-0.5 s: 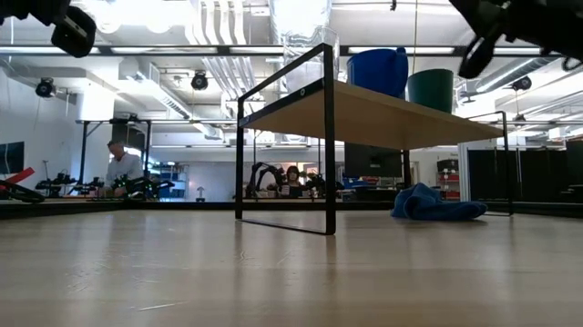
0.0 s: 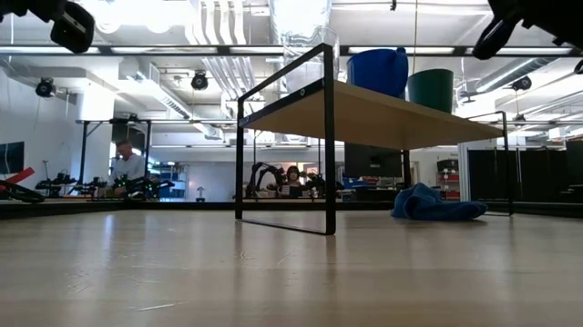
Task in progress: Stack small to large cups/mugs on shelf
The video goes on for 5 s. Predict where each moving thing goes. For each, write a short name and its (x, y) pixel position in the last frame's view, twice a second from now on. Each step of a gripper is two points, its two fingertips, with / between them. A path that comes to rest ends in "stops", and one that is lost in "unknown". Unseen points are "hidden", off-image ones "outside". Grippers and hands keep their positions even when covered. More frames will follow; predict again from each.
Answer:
robot's right gripper: outside outside outside (474, 5)/(472, 8) stops

